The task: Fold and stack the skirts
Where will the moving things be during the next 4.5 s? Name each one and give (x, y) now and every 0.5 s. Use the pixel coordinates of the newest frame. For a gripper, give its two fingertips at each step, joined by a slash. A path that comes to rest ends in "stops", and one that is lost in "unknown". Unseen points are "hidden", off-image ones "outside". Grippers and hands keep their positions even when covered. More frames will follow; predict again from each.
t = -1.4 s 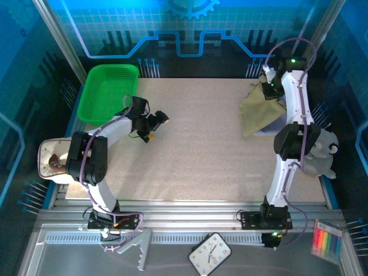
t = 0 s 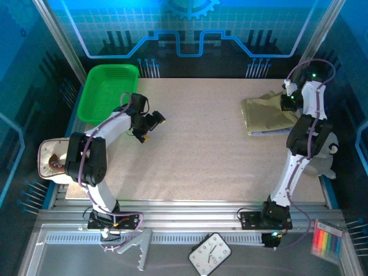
lavender skirt: (273, 118) (273, 118) (273, 117) (274, 115) (271, 109) (272, 110) stops
floral patterned skirt: (270, 118) (270, 118) (270, 118) (271, 116) (269, 110) (270, 111) stops
robot's left gripper: (149, 137)/(162, 124) (149, 137)/(162, 123) (149, 136)/(162, 122) (149, 136)/(162, 122) (149, 137)/(163, 124) (149, 137)/(163, 123) (149, 138)/(162, 125) (145, 135)/(159, 121) (109, 134)/(124, 119) (90, 150)/(107, 137)
robot's right gripper: (282, 110)/(283, 110) (280, 104)/(302, 104) (258, 121)/(276, 119) (264, 119)/(282, 117) (259, 111)/(277, 111) (260, 116)/(279, 115) (258, 124)/(276, 121) (260, 124)/(279, 121) (260, 115)/(282, 118) (254, 140)/(274, 143)

